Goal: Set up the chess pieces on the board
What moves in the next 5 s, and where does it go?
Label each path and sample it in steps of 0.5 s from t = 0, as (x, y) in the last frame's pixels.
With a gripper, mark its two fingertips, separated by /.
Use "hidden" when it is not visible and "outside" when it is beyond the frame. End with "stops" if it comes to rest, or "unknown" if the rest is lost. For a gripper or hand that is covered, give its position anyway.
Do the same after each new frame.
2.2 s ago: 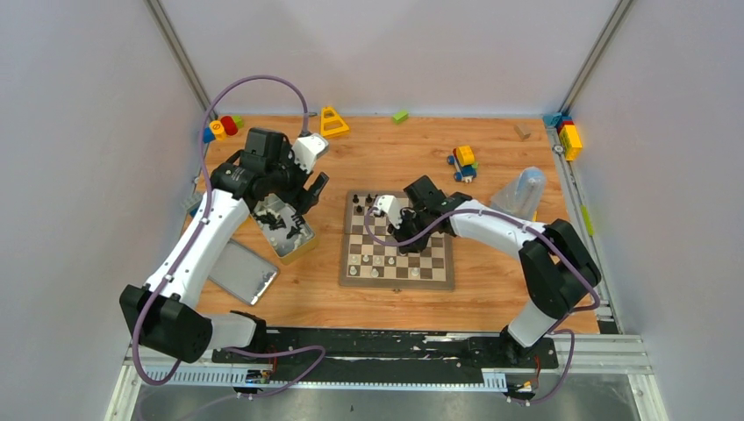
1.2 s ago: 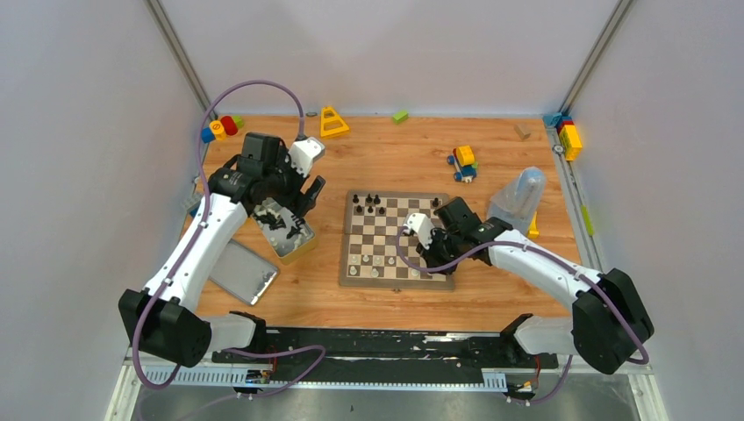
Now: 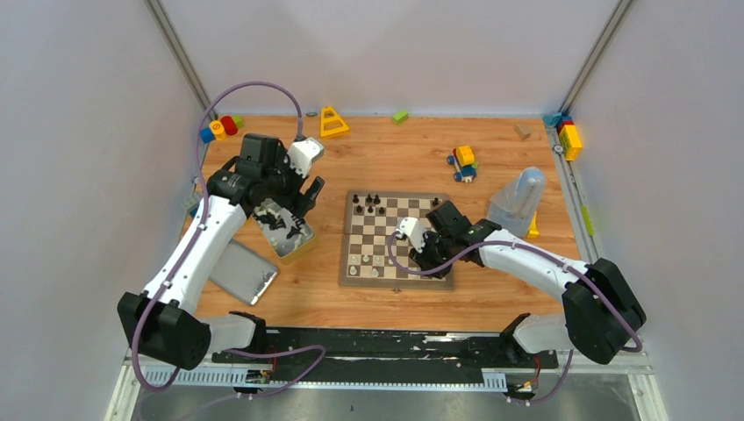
robot's left gripper: (290, 184)/(313, 204) (270, 192)/(294, 208) (274, 212)/(285, 218) (277, 210)/(283, 214) (277, 213)/(280, 214) (279, 215)/(279, 215) (290, 211)/(290, 211) (363, 208)/(363, 208) (417, 242)/(417, 242) (418, 239)/(418, 248) (388, 210)/(391, 233)
robot's right gripper: (424, 275)/(425, 270) (423, 268)/(432, 249) (428, 254)/(438, 236) (429, 254)/(439, 237) (429, 254)/(439, 237) (428, 255)/(438, 238) (429, 255)/(439, 239) (457, 218)/(472, 208) (469, 210)/(485, 205) (470, 213)/(486, 208) (448, 218)/(462, 211)

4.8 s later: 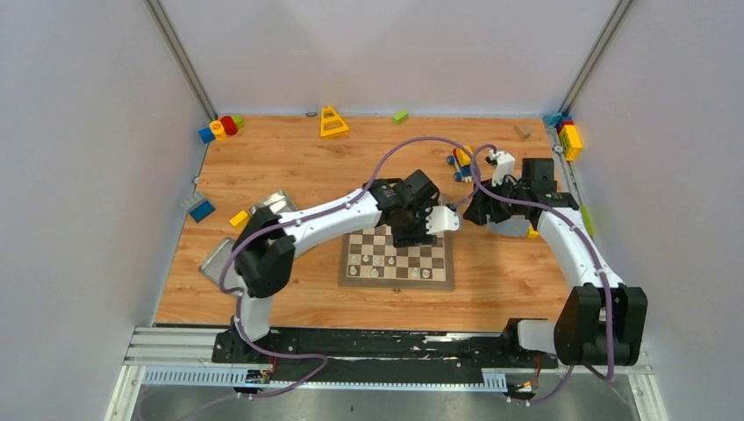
white chess piece: hidden (410, 240) (412, 235) (414, 231) (419, 199) (412, 182) (409, 183) (409, 184) (411, 182) stops
robot's left gripper: (408, 223)/(409, 244) (328, 188)/(341, 215) (316, 193)/(331, 219) (313, 193)/(328, 219) (329, 186)/(344, 209) (392, 170)/(397, 190) (415, 177)/(415, 193) (416, 178)/(416, 193) (418, 182)/(417, 189) stops
robot's right gripper: (464, 216)/(478, 211) (413, 232)/(424, 223) (406, 238)/(414, 231) (410, 237)/(412, 235) (411, 188)/(413, 186) (403, 168)/(404, 166) (399, 171)/(399, 169) (402, 171)/(403, 169) (406, 167)/(407, 164) (409, 166)/(409, 164) (412, 173)/(414, 167)

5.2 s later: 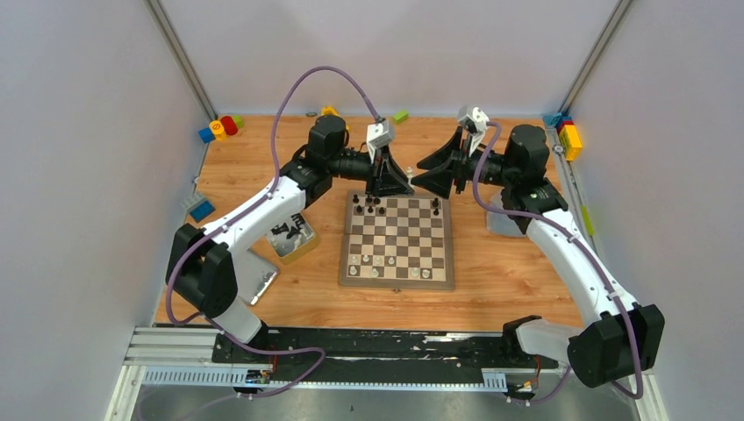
white chess piece: (409, 176) (410, 195) (409, 199) (408, 199) (414, 206) hidden (389, 271) stops
robot's left gripper: (414, 188)/(415, 192) (412, 200)/(412, 205) (410, 202)/(411, 208) (408, 201)/(409, 207) (401, 192)/(405, 214) (332, 176)/(348, 207) (312, 179)/(333, 209) stops
robot's right gripper: (412, 178)/(417, 164) (409, 179)/(417, 164) (405, 186)/(411, 175) (405, 187)/(407, 185) (412, 186)/(413, 183) (397, 247)/(397, 245) (381, 264)/(381, 261) (383, 263)/(384, 260) (382, 265)/(382, 262) stops

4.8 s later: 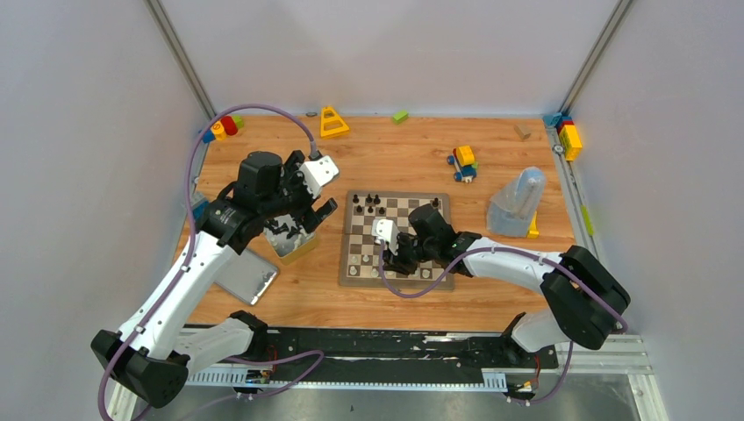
yellow tin of chess pieces: (284, 228) (284, 228) (284, 228) (284, 228) (284, 228) (284, 228) (284, 228) (284, 228) (284, 228) (289, 231) (300, 240)
robot's left gripper: (311, 180)/(331, 210) (311, 180)/(331, 210) (311, 181)/(331, 210) (311, 181)/(331, 211) (311, 181)/(331, 211) (310, 181)/(331, 211) (307, 182)/(328, 211) (257, 174)/(285, 189) (256, 184)/(277, 198) (278, 200)/(281, 203) (308, 214)/(308, 216)
robot's right gripper: (382, 268)/(383, 263) (384, 271)/(385, 264) (385, 270)/(385, 266) (386, 272)/(387, 268) (386, 273)/(387, 267) (386, 272)/(387, 267) (385, 273)/(388, 255) (390, 231)/(400, 208) (405, 226)/(417, 205) (409, 223)/(421, 203) (413, 221)/(425, 201)

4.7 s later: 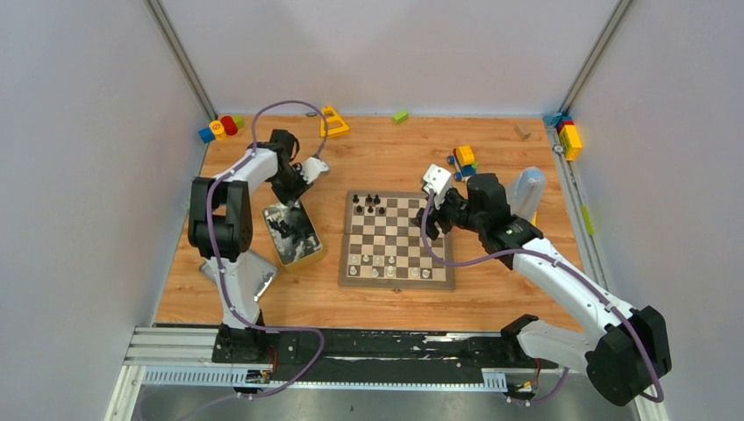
yellow tin of chess pieces: (293, 234) (306, 246) stops
robot's left gripper: (291, 204)/(293, 206) (309, 216)/(310, 221) (292, 187)/(302, 204) (296, 239)/(302, 252) (292, 242)/(298, 255) (292, 248)/(298, 259) (293, 252)/(297, 259) (299, 247)/(300, 248) (334, 223)/(335, 225) (410, 233)/(410, 234) (443, 265)/(443, 266)
robot's right gripper: (412, 221)/(424, 201) (413, 221)/(425, 201) (417, 218)/(430, 198) (417, 220)/(430, 200) (417, 222)/(429, 202) (416, 224)/(429, 203) (416, 224)/(429, 204) (416, 224)/(429, 204) (438, 208)/(455, 192) (478, 194)/(499, 186) (487, 194)/(509, 188)

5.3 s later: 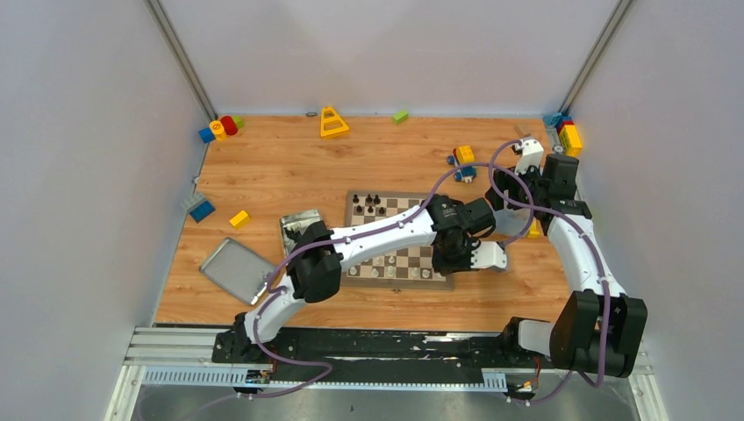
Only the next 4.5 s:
robot's left gripper: (446, 275)/(446, 276) (446, 273)/(445, 274) (443, 276)/(443, 277) (444, 273)/(443, 279) (445, 267)/(443, 280) (418, 227)/(418, 252) (309, 202)/(318, 220) (292, 227)/(297, 239) (287, 234)/(290, 243) (286, 238)/(287, 242)

